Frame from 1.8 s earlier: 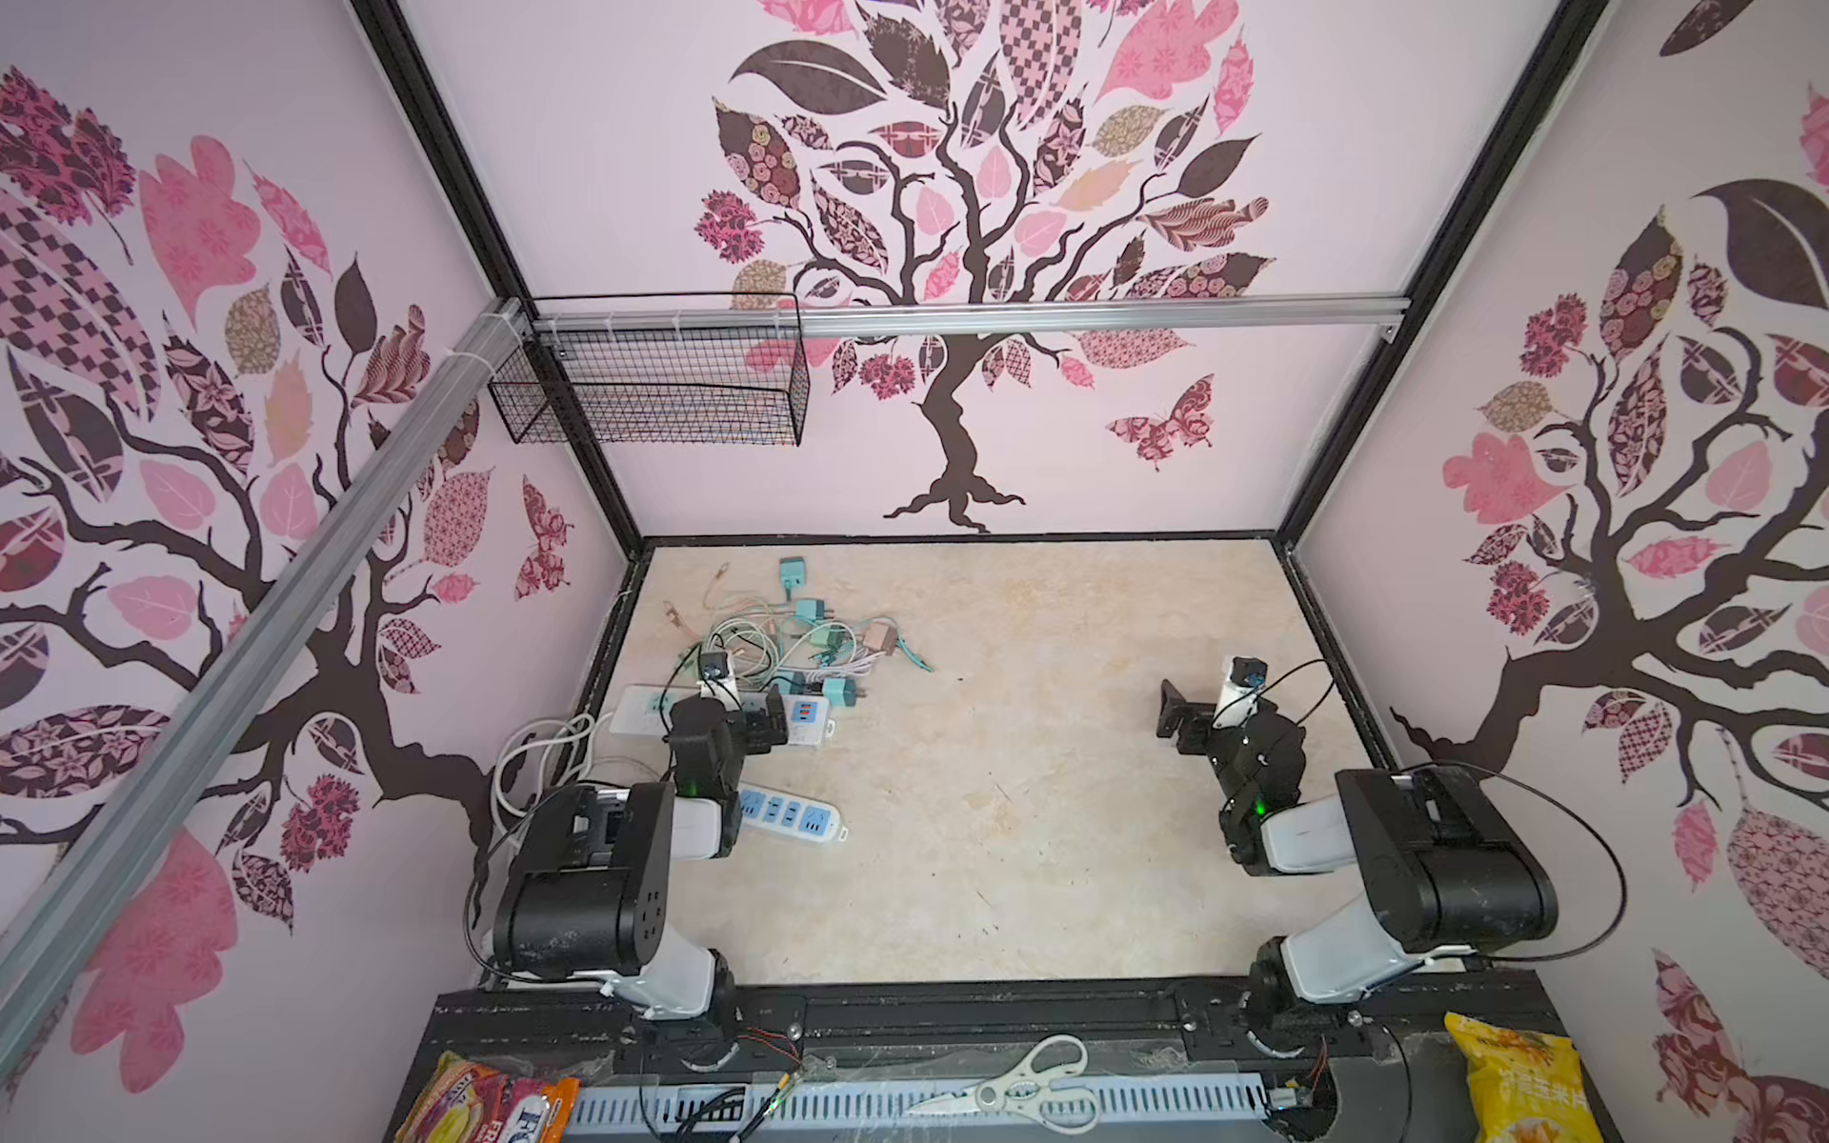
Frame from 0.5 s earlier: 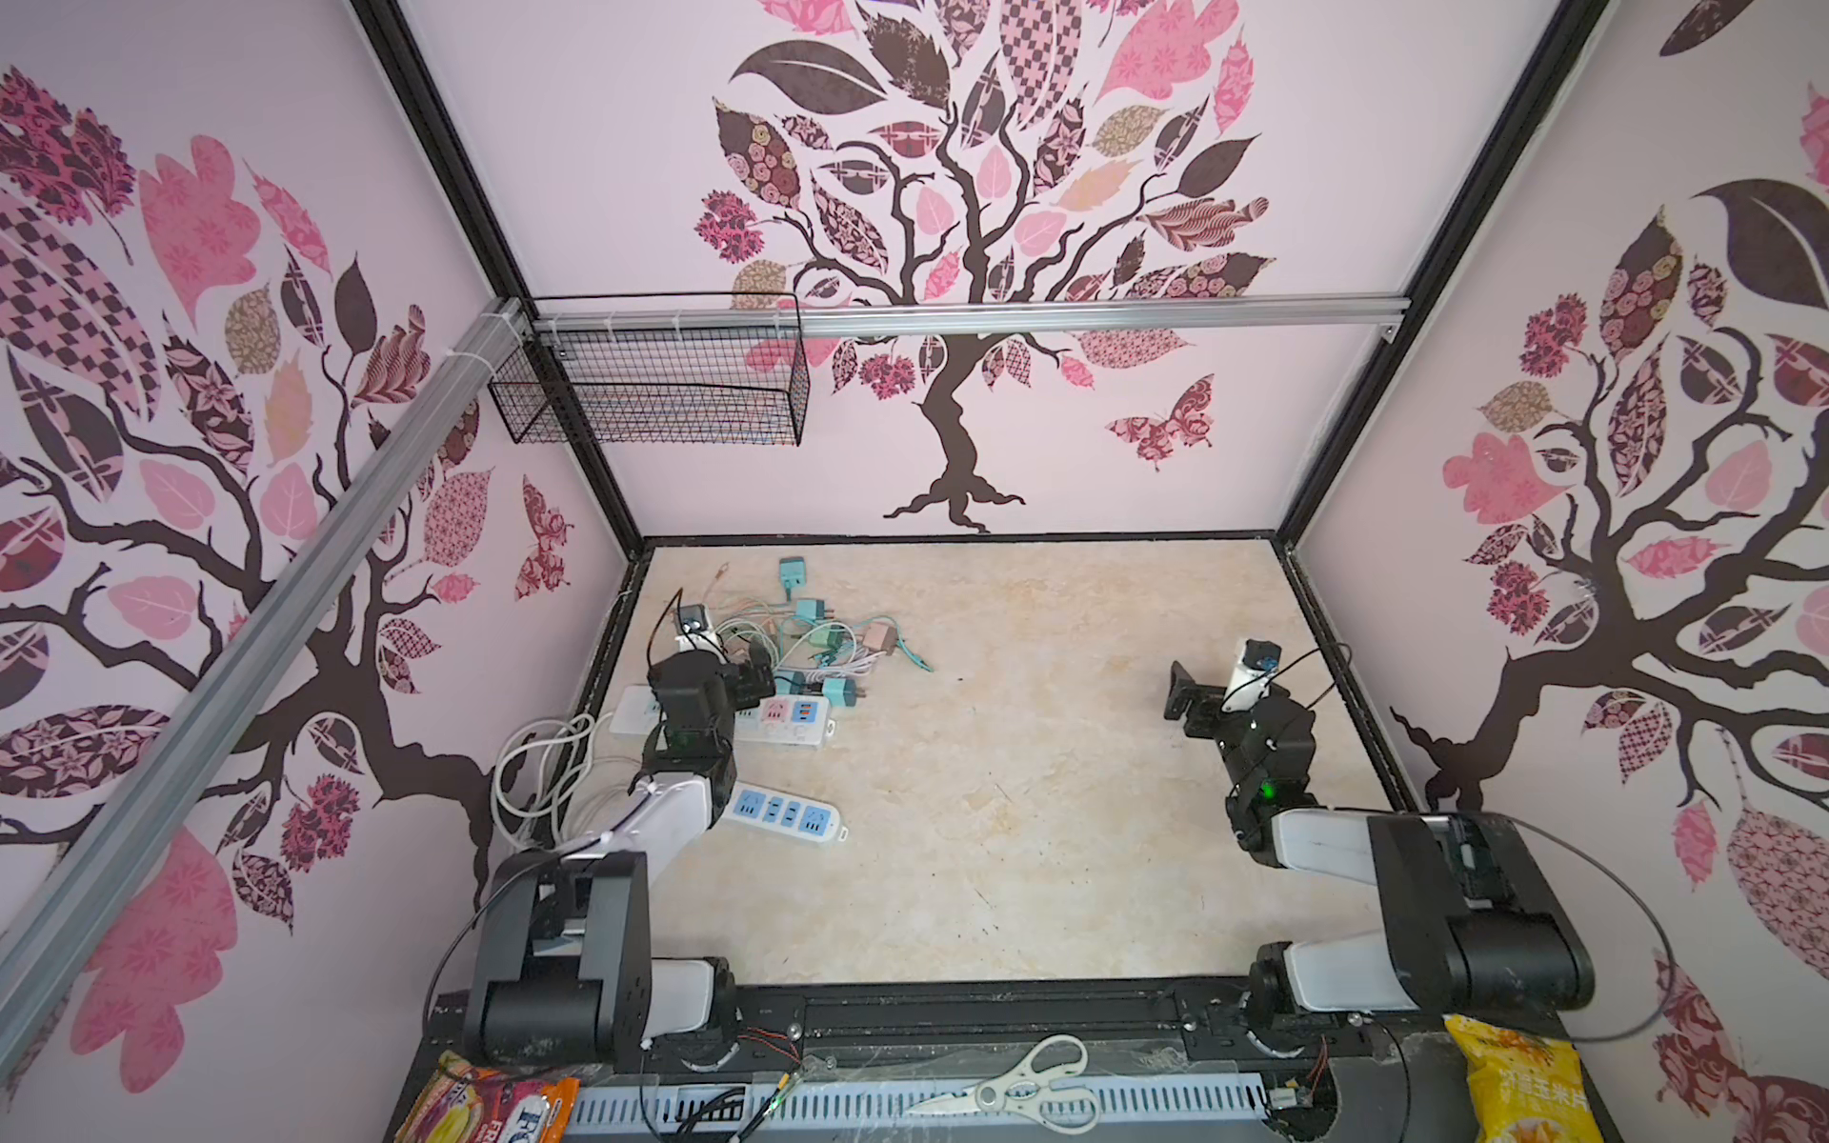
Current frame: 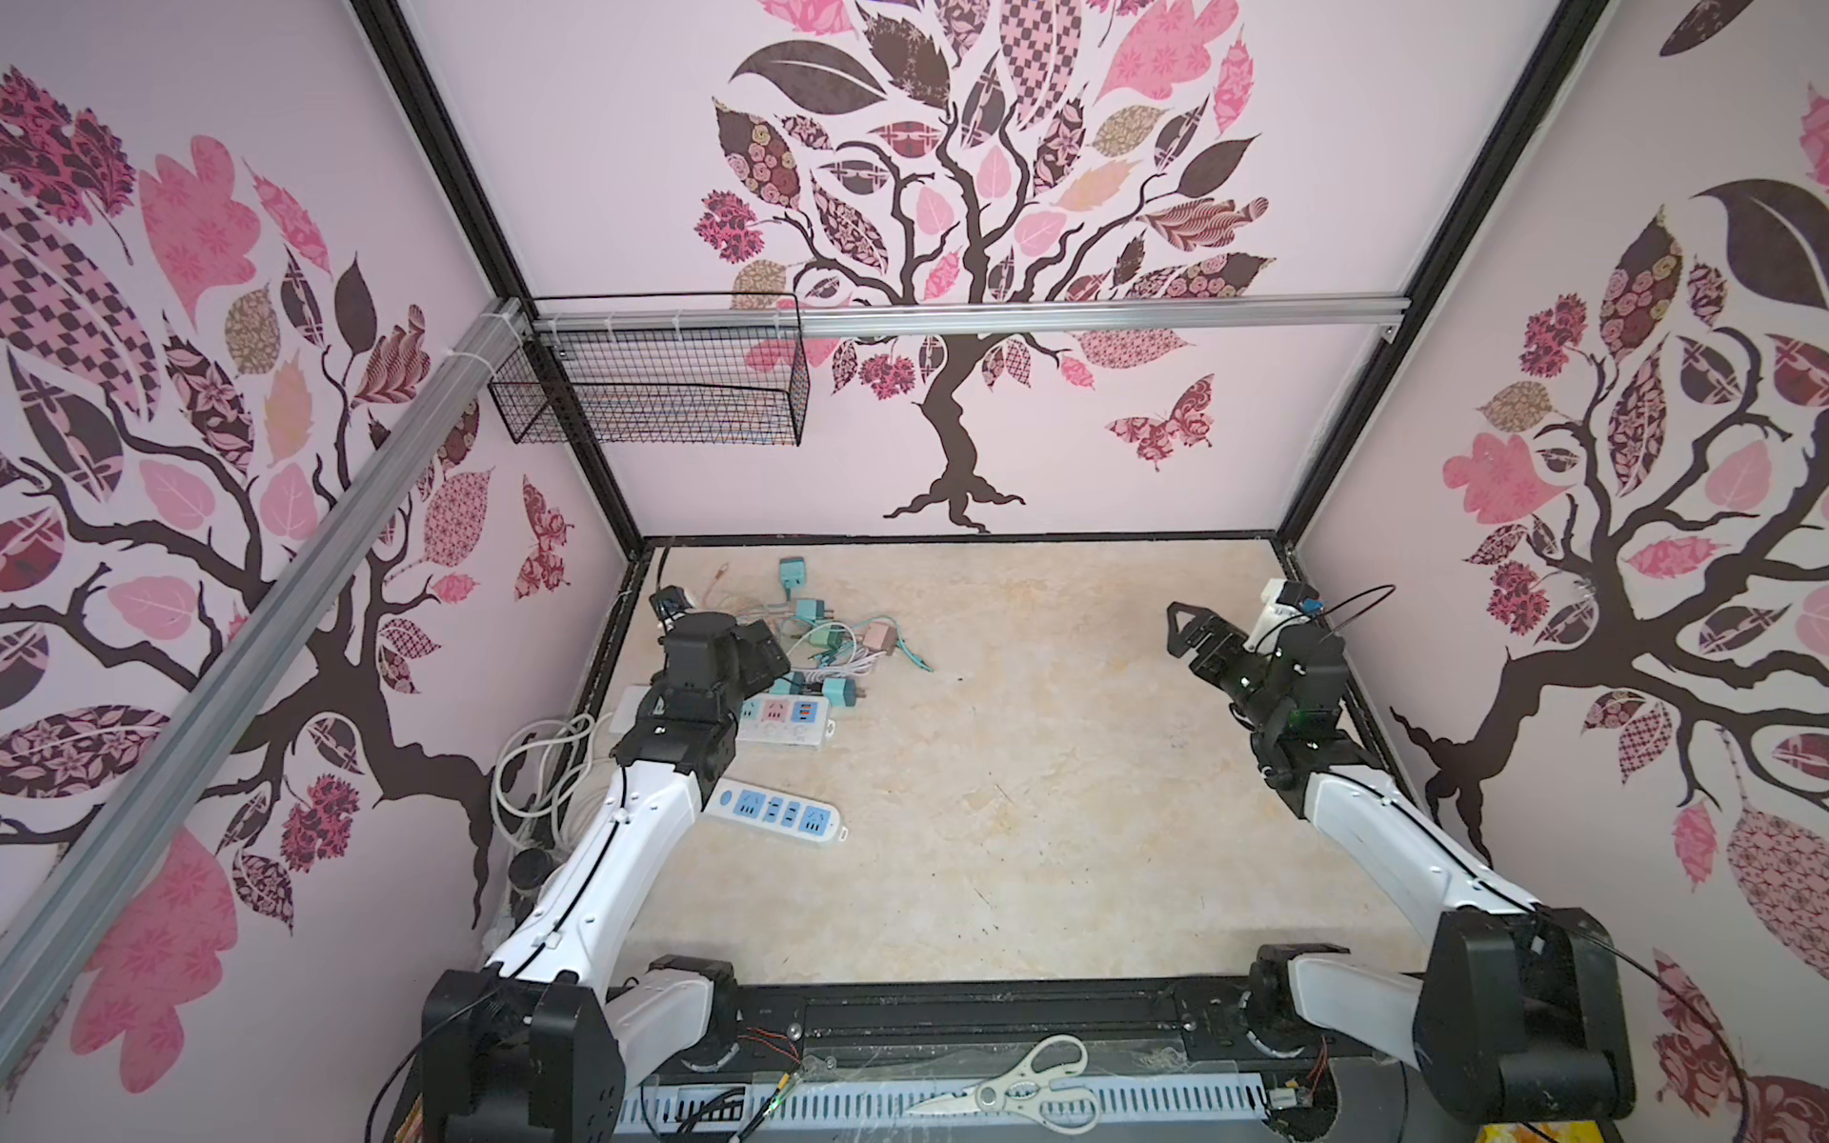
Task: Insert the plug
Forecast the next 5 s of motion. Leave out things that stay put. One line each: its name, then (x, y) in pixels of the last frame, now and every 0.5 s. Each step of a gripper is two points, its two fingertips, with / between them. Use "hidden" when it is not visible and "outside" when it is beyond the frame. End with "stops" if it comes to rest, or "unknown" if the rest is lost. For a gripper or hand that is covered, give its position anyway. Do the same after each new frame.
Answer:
robot's left gripper: (698, 663)/(764, 630) (711, 784)/(776, 741) (705, 829)/(759, 772) (703, 818)/(761, 768) (653, 751)/(696, 694) (601, 744)/(635, 688) (609, 733)/(634, 692) (686, 734)/(715, 702) (723, 744)/(760, 711) (627, 736)/(665, 677) (615, 727)/(640, 686)
robot's right gripper: (1173, 605)/(1220, 633) (1097, 659)/(1133, 690) (1088, 660)/(1127, 682) (1084, 662)/(1121, 679) (1087, 662)/(1125, 675) (1091, 667)/(1131, 680) (1092, 670)/(1134, 682) (1093, 671)/(1135, 683) (1069, 680)/(1110, 686) (881, 768)/(906, 709) (852, 766)/(864, 701)

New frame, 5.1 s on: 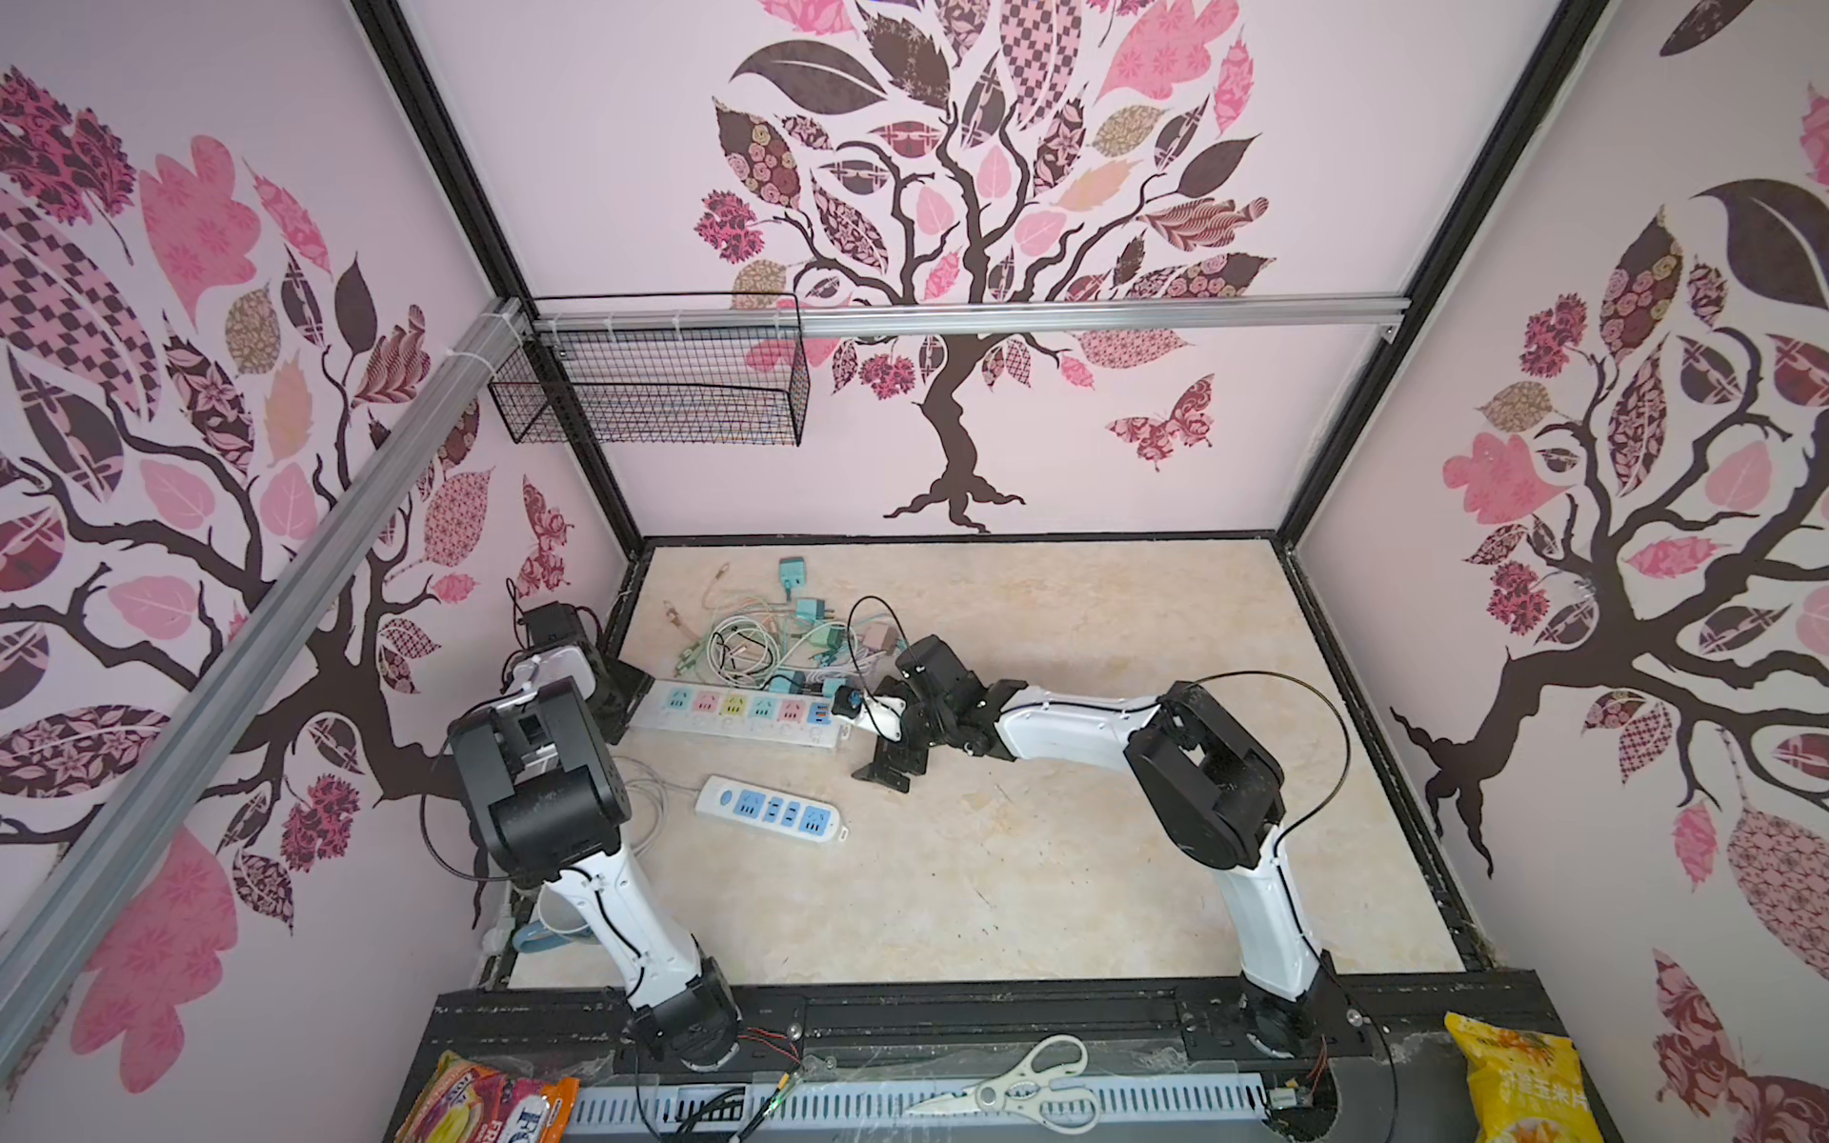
long power strip with multicolored sockets: (732, 712) (783, 720) (855, 712) (859, 712) (857, 715) (894, 707) (959, 691) (1007, 679) stops
short power strip with blue sockets: (769, 812) (769, 812) (769, 812) (769, 812) (769, 812) (779, 813) (795, 815) (809, 817) stops
teal plug with black cable: (840, 689) (840, 689) (849, 677) (851, 677) (852, 677) (857, 671) (865, 660) stops
robot's left gripper: (621, 724)/(642, 690) (672, 714)/(689, 694) (746, 727)/(765, 710) (758, 728)/(779, 711) (766, 729)/(788, 712) (802, 732)/(828, 717) (886, 745)/(919, 733) (783, 714)/(835, 687) (750, 745)/(807, 709) (739, 785)/(797, 747) (759, 825)/(821, 792)
robot's right gripper: (856, 774)/(867, 709) (887, 798)/(898, 733) (944, 776)/(966, 717) (944, 721)/(960, 662) (939, 760)/(942, 702) (972, 746)/(973, 698) (1046, 724)/(1050, 678) (1075, 718)/(1080, 667) (1061, 672)/(1104, 623) (1115, 617)/(1180, 631) (1091, 679)/(1145, 696)

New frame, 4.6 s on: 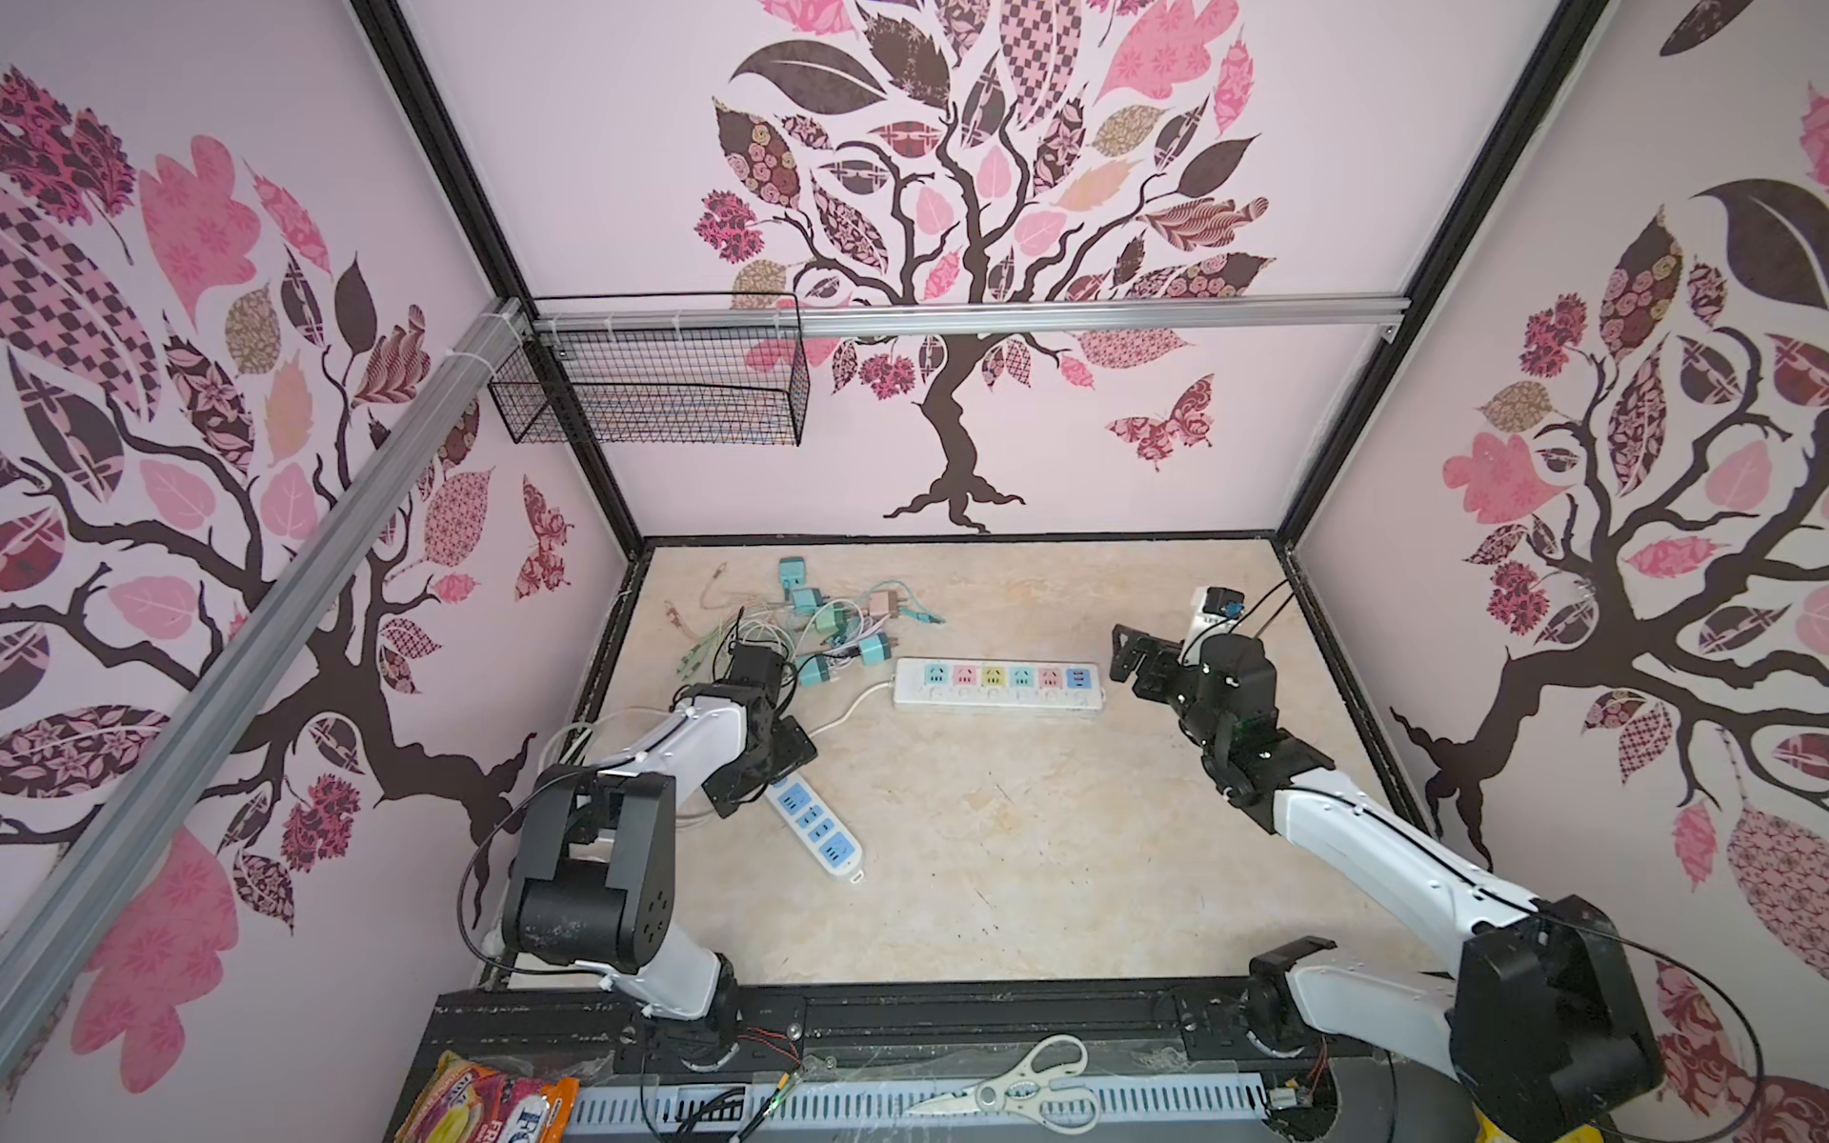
short power strip with blue sockets: (809, 817) (820, 810) (832, 803) (843, 792) (840, 786) (840, 792) (835, 800) (850, 807) (895, 809) (994, 786) (1057, 772)
robot's left gripper: (738, 798)/(796, 760) (765, 826)/(827, 795) (830, 834)/(896, 815) (856, 820)/(922, 801) (733, 758)/(798, 714) (696, 787)/(759, 736) (689, 791)/(755, 742) (722, 779)/(791, 742) (743, 782)/(813, 754) (772, 781)/(842, 759) (806, 790)/(875, 775)
robot's right gripper: (1115, 629)/(1177, 644) (1088, 682)/(1142, 698) (1076, 695)/(1128, 708) (1045, 712)/(1094, 713) (921, 834)/(953, 775) (857, 848)/(882, 782) (847, 831)/(864, 790) (860, 832)/(868, 793) (923, 830)/(927, 792) (1021, 812)/(1024, 776) (1083, 798)/(1088, 762)

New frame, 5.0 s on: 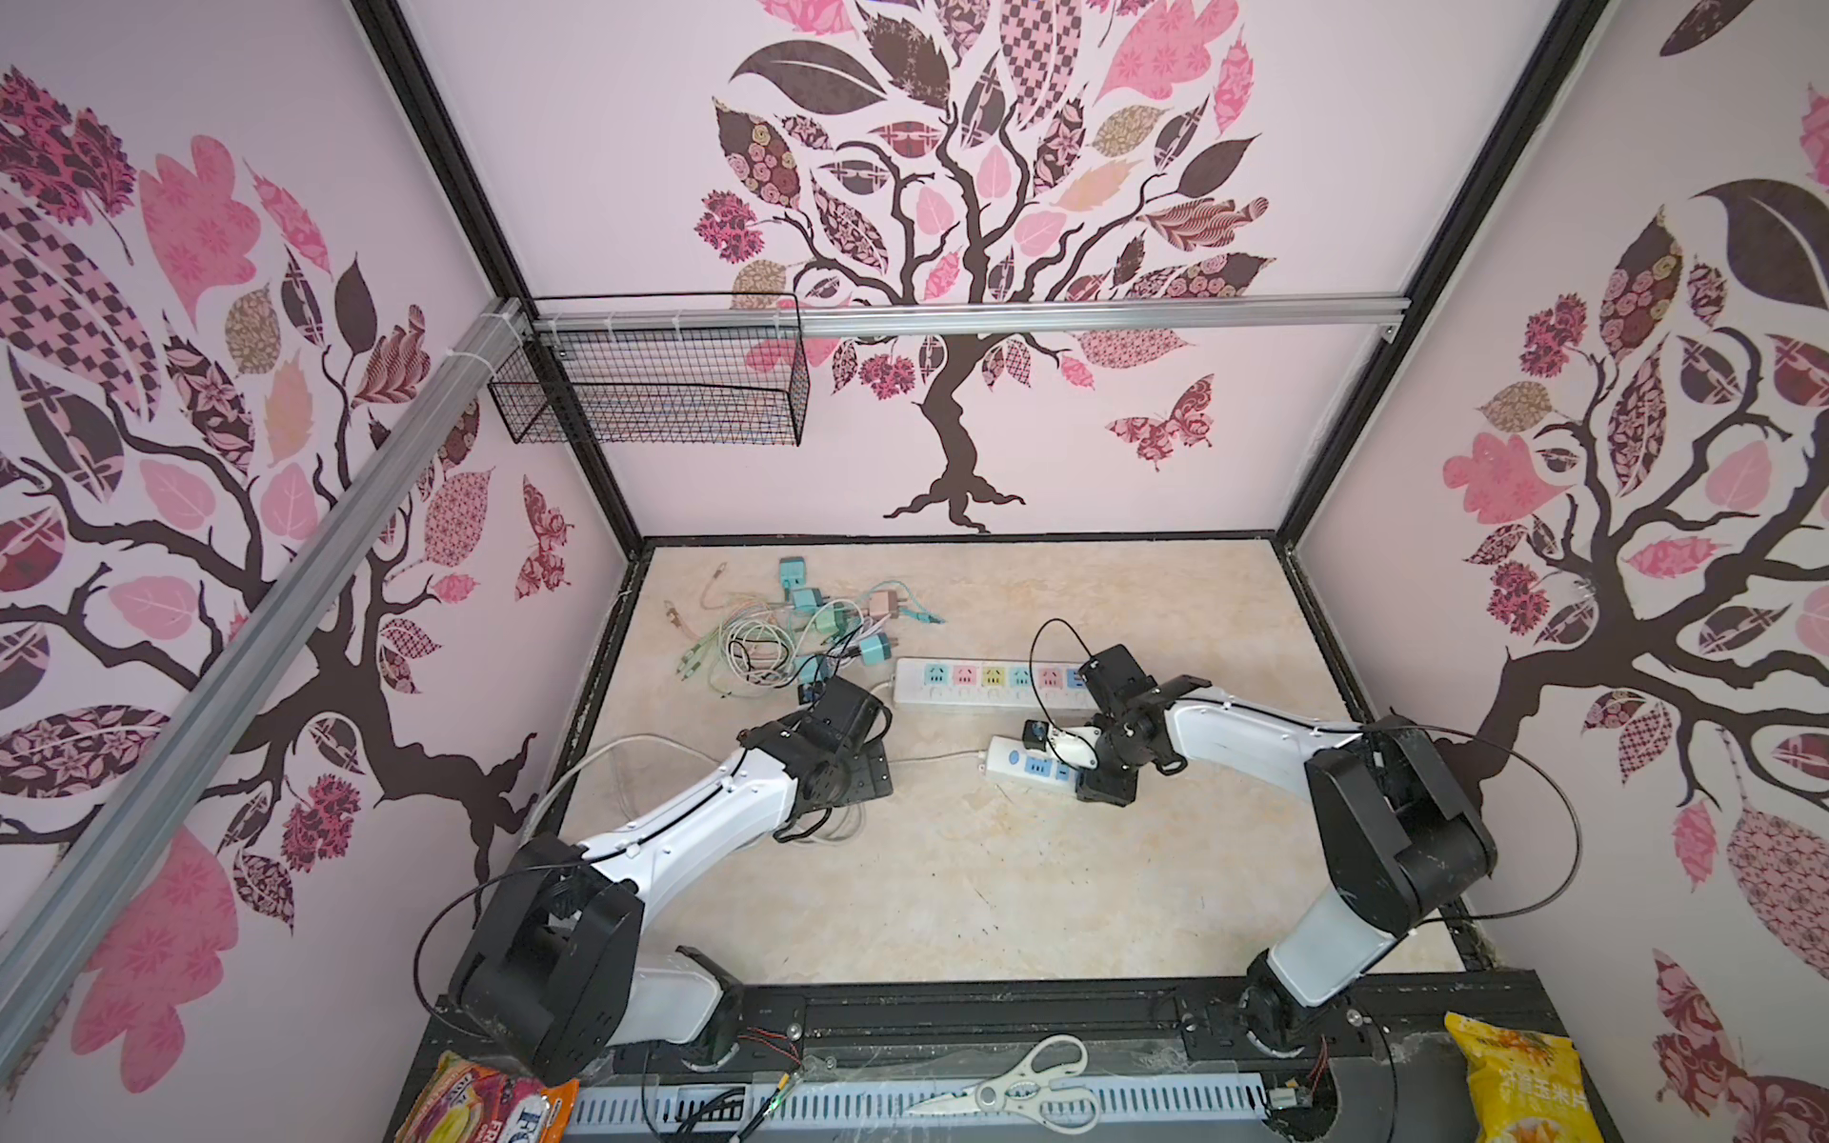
short power strip with blue sockets: (1057, 772) (1044, 785) (1031, 798) stops
robot's left gripper: (806, 790)/(875, 775) (812, 775)/(881, 763) (818, 756)/(887, 746) (809, 717)/(875, 701) (828, 697)/(892, 686) (859, 702)/(918, 691) (896, 713)/(957, 715) (867, 698)/(929, 698) (865, 708)/(926, 704) (860, 725)/(922, 721) (842, 680)/(899, 676)
robot's right gripper: (1083, 798)/(1088, 762) (1063, 823)/(1061, 785) (1056, 829)/(1054, 758) (1047, 699)/(1111, 666) (1094, 641)/(1156, 663) (1099, 671)/(1134, 684) (1105, 662)/(1164, 688) (1099, 641)/(1156, 666) (1086, 651)/(1136, 677) (1077, 687)/(1127, 711) (1118, 676)/(1176, 702)

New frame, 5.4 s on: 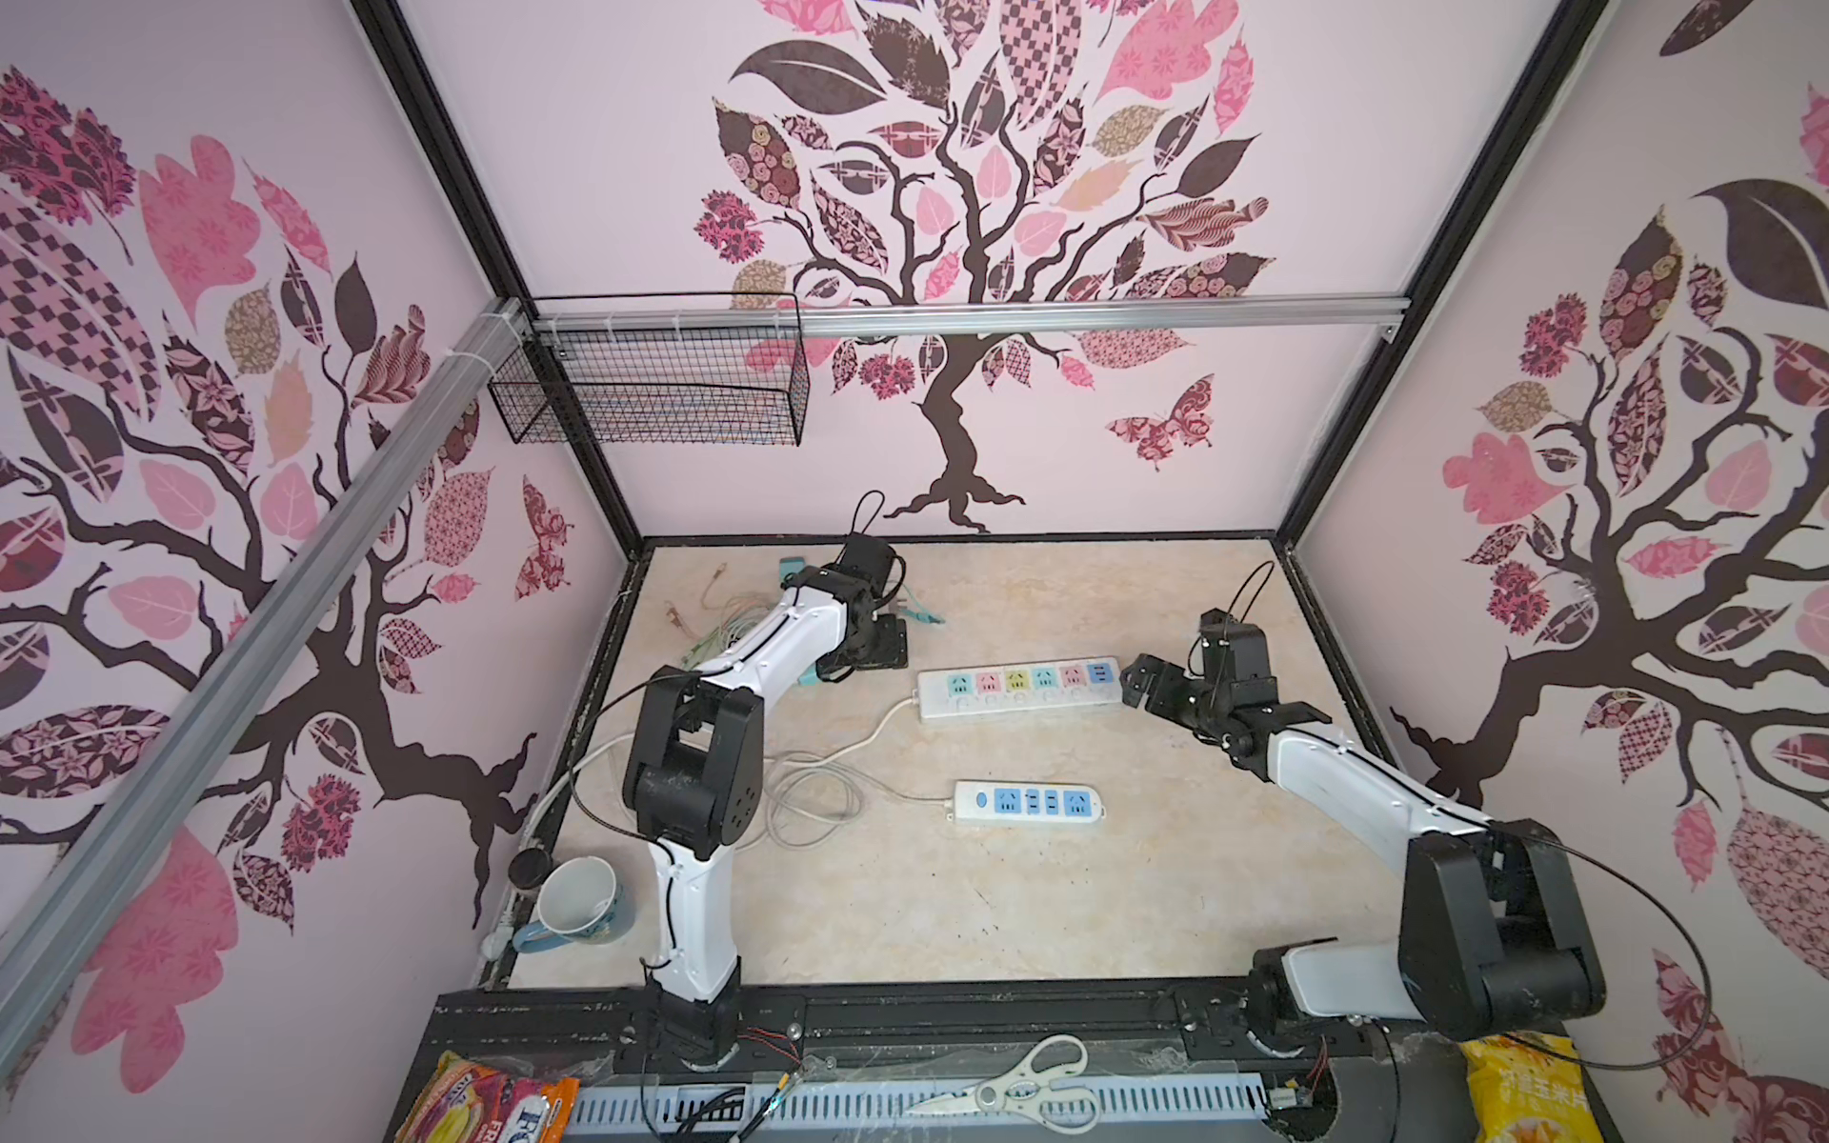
teal plug with black cable: hidden (872, 649) (872, 651) (872, 654) (875, 666) (905, 673) (925, 683) (929, 690) (933, 697) (962, 698) (985, 713)
tangle of pastel chargers and cables: (800, 626) (800, 626) (800, 626) (800, 626) (802, 628) (814, 635) (814, 641) (797, 652) (781, 662) (759, 673) (749, 677)
robot's left gripper: (842, 660)/(893, 657) (753, 662)/(812, 633) (727, 698)/(788, 659) (736, 713)/(795, 674) (737, 716)/(794, 676) (760, 576)/(797, 553) (825, 593)/(849, 576) (768, 658)/(791, 637) (772, 627)/(815, 600) (841, 690)/(892, 682) (875, 695)/(919, 724)
robot's right gripper: (1122, 675)/(1181, 698) (968, 675)/(1014, 644) (895, 662)/(917, 607) (870, 675)/(881, 628) (872, 675)/(875, 658) (903, 690)/(911, 674) (925, 701)/(936, 689) (931, 727)/(943, 715) (931, 717)/(943, 704) (968, 703)/(977, 690) (984, 736)/(988, 717)

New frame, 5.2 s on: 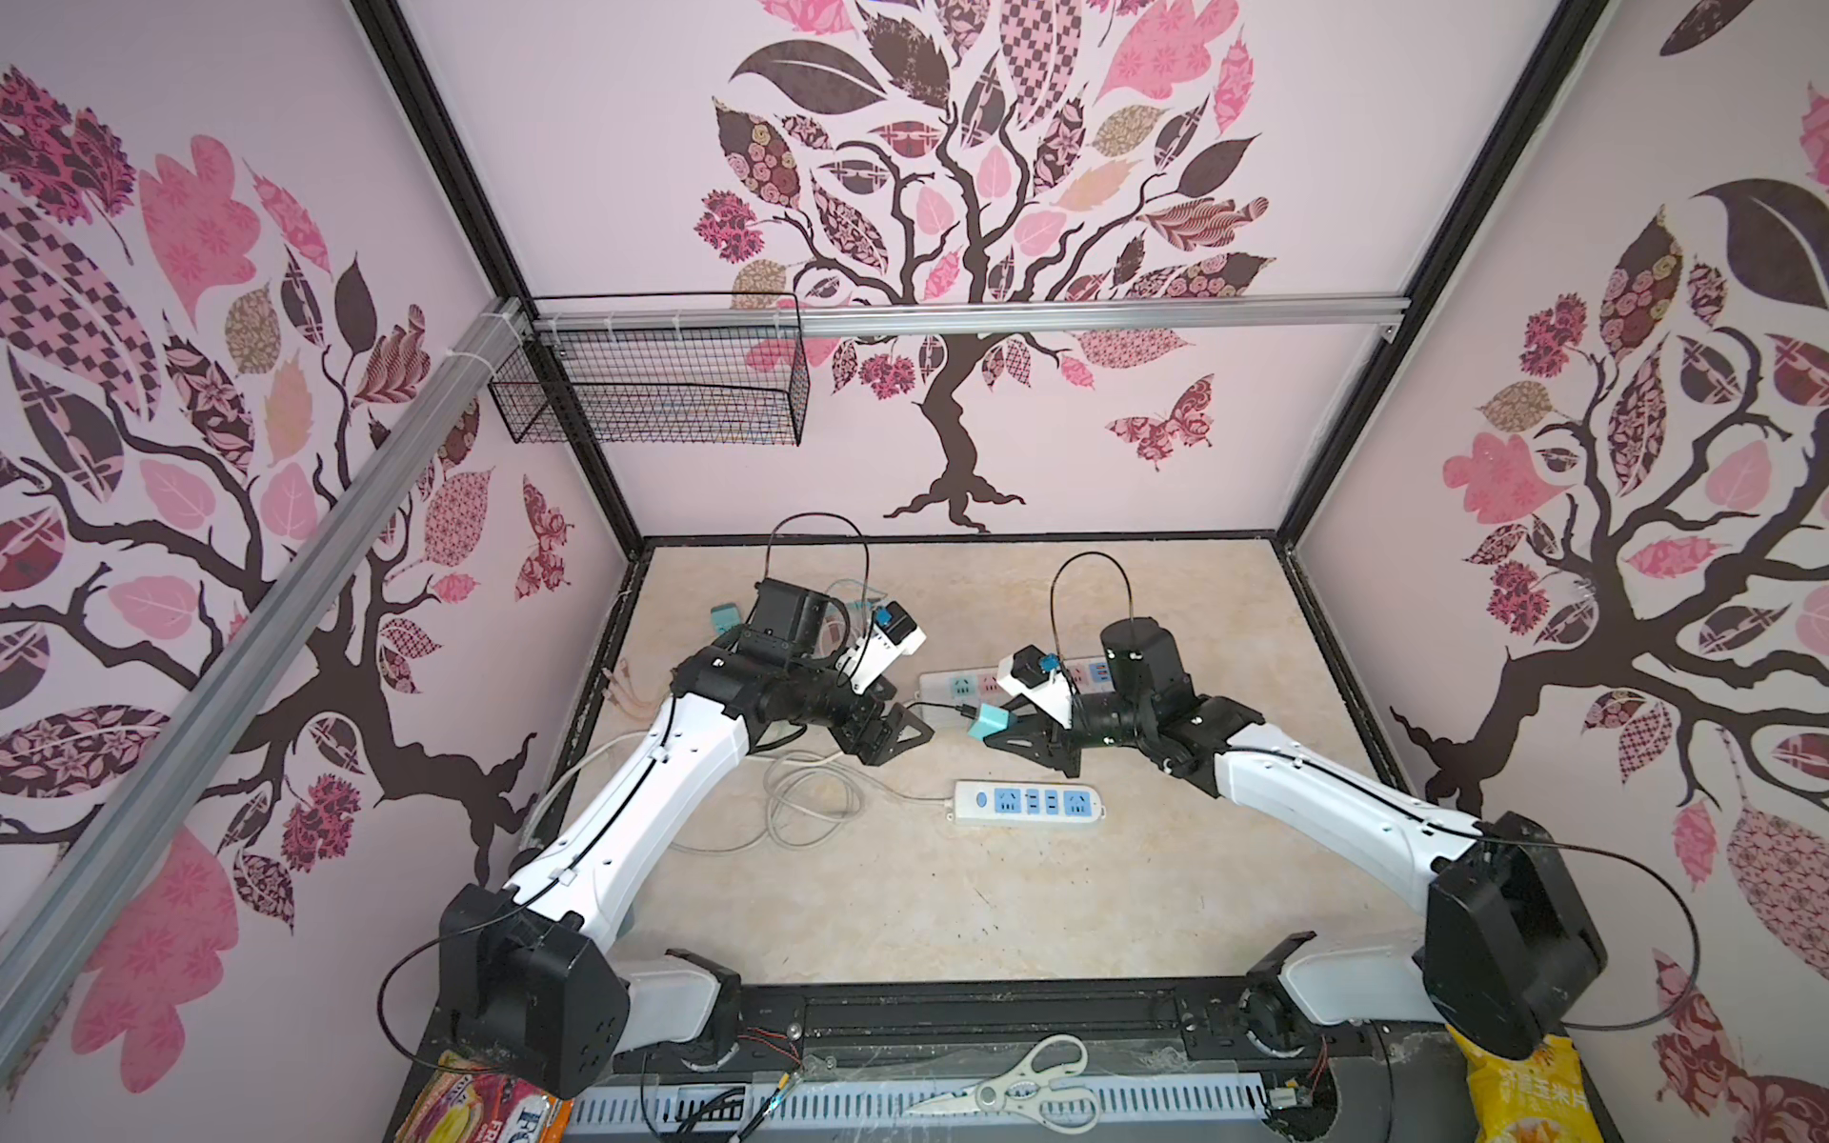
teal plug with black cable: (989, 723) (985, 733) (980, 736) (969, 722) (917, 652) (829, 494) (762, 392) (765, 381) (743, 401) (728, 435) (772, 474)
robot's left gripper: (897, 695)/(929, 736) (953, 715)/(959, 761) (963, 725)/(965, 756) (966, 735)/(966, 748) (916, 670)/(922, 681) (824, 514)/(840, 519) (742, 398)/(763, 399) (765, 406)/(784, 406) (730, 430)/(751, 431) (717, 455)/(739, 456) (779, 505)/(798, 508)
robot's right gripper: (987, 740)/(990, 720) (982, 752)/(983, 732) (970, 760)/(970, 738) (968, 756)/(969, 732) (961, 754)/(980, 687) (881, 720)/(912, 669) (833, 707)/(862, 654) (759, 695)/(785, 637) (725, 667)/(727, 664) (753, 619)/(754, 617) (887, 608)/(889, 607)

